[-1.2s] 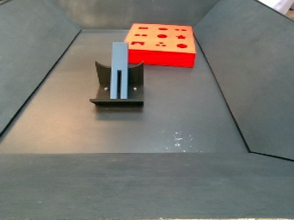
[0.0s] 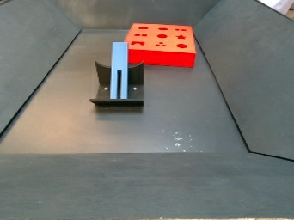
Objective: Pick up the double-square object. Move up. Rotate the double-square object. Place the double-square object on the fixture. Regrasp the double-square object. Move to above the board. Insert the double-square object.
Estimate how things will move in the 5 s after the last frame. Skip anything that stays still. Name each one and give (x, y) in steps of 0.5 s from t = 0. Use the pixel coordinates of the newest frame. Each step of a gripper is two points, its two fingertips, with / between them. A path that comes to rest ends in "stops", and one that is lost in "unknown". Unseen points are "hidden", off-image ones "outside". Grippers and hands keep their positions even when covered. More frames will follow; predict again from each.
blue two-pronged double-square peg: (119, 70) (119, 70) (119, 70) (119, 70) (124, 63) (132, 46) (141, 19) hidden hidden hidden hidden
gripper: outside outside (99, 28)/(135, 26) (103, 53)/(135, 51) (114, 60)/(128, 59) (125, 37)/(141, 37) (133, 13)/(149, 13) outside outside outside outside

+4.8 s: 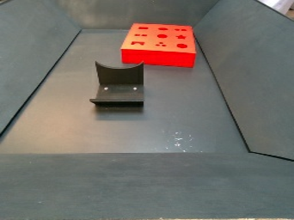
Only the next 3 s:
blue two-pronged double-square peg: hidden hidden (150, 0) (141, 5) (139, 12) (139, 12) (140, 19)
gripper: outside outside outside outside (131, 1)/(143, 0) (131, 1)/(143, 0) (132, 7)/(144, 7)

